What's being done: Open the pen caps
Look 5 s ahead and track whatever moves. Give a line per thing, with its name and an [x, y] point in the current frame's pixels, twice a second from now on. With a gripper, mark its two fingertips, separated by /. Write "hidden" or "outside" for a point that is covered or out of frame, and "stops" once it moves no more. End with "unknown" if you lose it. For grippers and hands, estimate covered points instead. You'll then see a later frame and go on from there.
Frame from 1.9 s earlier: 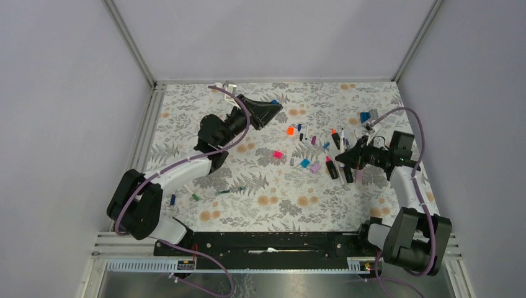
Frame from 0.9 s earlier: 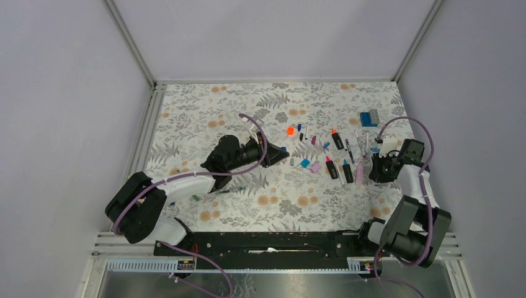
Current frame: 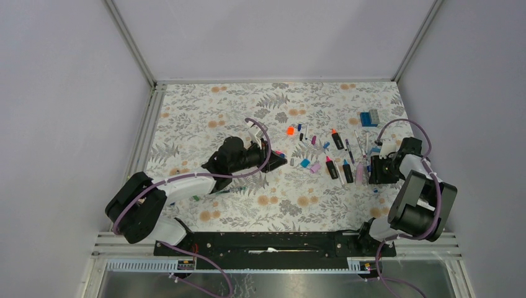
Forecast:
small blue cap: [282, 156] [290, 171] hidden hidden [325, 187] stops
robot's left gripper: [285, 159]/[287, 160] [292, 175]/[294, 176] [294, 181]/[296, 182] [309, 182]/[312, 184] [322, 178]/[327, 180] [307, 172]/[315, 177] [249, 154]/[273, 161] [218, 181]/[237, 169] [221, 191]/[235, 179] [226, 195]/[235, 188] [231, 188]/[232, 187]
robot's right gripper: [370, 182]/[378, 182] [367, 179]/[381, 178] [364, 172]/[379, 170] [358, 169]/[373, 167] [357, 168]/[372, 166] [354, 168]/[369, 165] [347, 163]/[361, 158] [350, 153]/[365, 153] stops

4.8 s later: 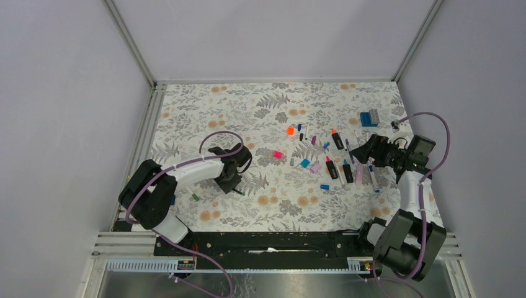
thin dark green pen: [233, 189] [240, 177] [255, 165] [297, 150] [315, 144] [318, 143] [319, 144] [319, 146] [317, 150] [312, 156] [306, 166]
robot's left gripper: [229, 190]/[232, 187] [231, 186]/[232, 185] [256, 164]/[257, 164] [303, 144]/[303, 145] [322, 148]/[322, 148] [321, 146]/[323, 147] [302, 125]/[312, 127] [313, 128]/[321, 129] [322, 131]/[323, 132] [300, 81]/[301, 81] [278, 110]/[280, 110]
robot's right gripper: [352, 151]/[368, 153] [350, 153]/[365, 153] [341, 160]/[352, 155] [325, 159]/[329, 152] [317, 158]/[317, 153] [315, 157]/[315, 157] [315, 161]/[315, 161] [315, 162]/[315, 162] [315, 163]/[315, 163] [306, 175]/[306, 175] [308, 172]/[308, 172]

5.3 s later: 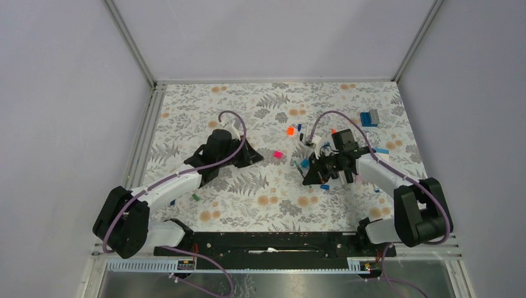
thin dark green pen: [300, 171] [295, 179] [295, 182] stops
white marker with green tip: [188, 189] [188, 189] [188, 189] [188, 189] [188, 189] [188, 189] [188, 189] [191, 186] [224, 168] [268, 154] [291, 159]
small green cap: [196, 197] [196, 197] [196, 197] [196, 197] [196, 197] [196, 197] [196, 197] [198, 195] [227, 181] [265, 170] [287, 173]
robot's left gripper: [260, 158]/[262, 157] [247, 180]/[249, 179] [244, 181]/[249, 180] [237, 170]/[245, 168] [207, 171]/[228, 162] [188, 188]/[208, 173] [184, 195]/[196, 184] [190, 185]/[190, 185] [217, 162]/[217, 162] [270, 152]/[270, 152] [294, 160]/[294, 160]
robot's right gripper: [304, 182]/[304, 182] [301, 188]/[301, 188] [300, 189]/[302, 186] [299, 190]/[303, 185] [296, 187]/[302, 178] [297, 185]/[303, 175] [299, 182]/[305, 173] [302, 177]/[309, 168] [306, 175]/[311, 161] [303, 170]/[304, 153] [299, 154]/[300, 150]

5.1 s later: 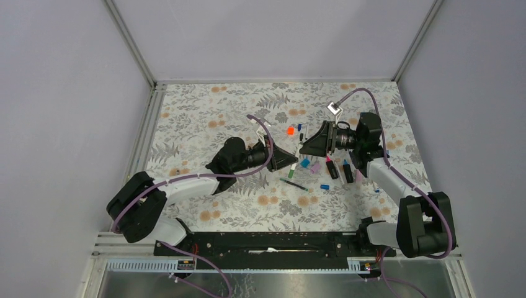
white marker with green tip: [295, 160] [297, 160] [299, 163] [300, 164] [300, 162] [301, 161] [301, 161] [303, 164] [305, 171] [307, 177] hidden
robot's left gripper: [297, 158]/[297, 159] [300, 157]/[300, 157] [297, 154]/[304, 160] [291, 164]/[300, 170] [293, 169]/[301, 173] [300, 172]/[304, 174] [305, 176]/[306, 176] [297, 180]/[297, 181] [298, 186]/[299, 186] [301, 189]/[302, 189] [300, 192]/[301, 192]
robot's right gripper: [299, 150]/[300, 147] [299, 148]/[299, 146] [297, 150]/[297, 150] [297, 149]/[297, 149] [299, 147]/[299, 147] [299, 147]/[299, 147] [300, 148]/[300, 147] [317, 156]/[322, 135] [320, 182]/[311, 156] [314, 184]/[303, 169] [311, 178]/[308, 175]

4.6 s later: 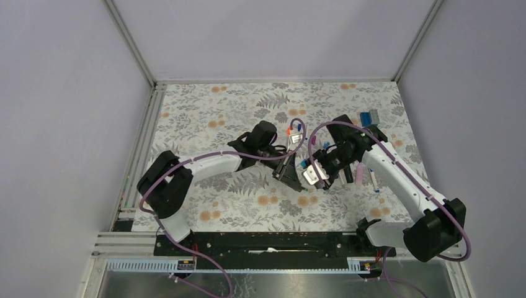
white marker with green tip: [307, 178] hidden hidden [311, 174] [310, 171] [307, 168] [303, 175] [302, 178] [302, 177] [301, 182] [300, 187]
robot's left gripper: [301, 189]/[302, 189] [299, 192]/[300, 192] [295, 192]/[296, 192] [281, 207]/[282, 207] [269, 203]/[270, 204] [259, 170]/[260, 170] [251, 165]/[253, 166] [246, 172]/[248, 172] [257, 175]/[259, 175] [257, 181]/[261, 181] [253, 175]/[263, 176]
robot's right gripper: [313, 181]/[304, 169] [311, 178]/[309, 175] [309, 177]/[307, 174] [315, 171]/[314, 168] [320, 179]/[320, 176] [310, 175]/[311, 173] [303, 182]/[305, 180] [302, 182]/[303, 180] [303, 179]/[305, 177] [303, 181]/[305, 178] [301, 184]/[306, 179]

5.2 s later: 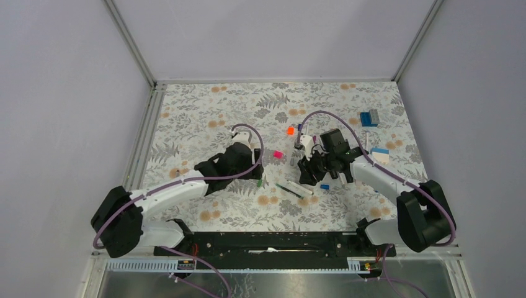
thin white pen with dark blue cap: [175, 188] [175, 188] [175, 188] [175, 188] [175, 188] [175, 188] [186, 178] [207, 166] [217, 162] stops
robot's left gripper: [245, 168]/[262, 169] [197, 172]/[218, 163] [169, 178]/[187, 167] [168, 171]/[183, 166] [169, 169]/[182, 168] [175, 172]/[181, 172] [185, 160]/[187, 160] [213, 148]/[218, 148] [198, 149]/[219, 147] [204, 158]/[223, 158] [214, 163]/[220, 163]

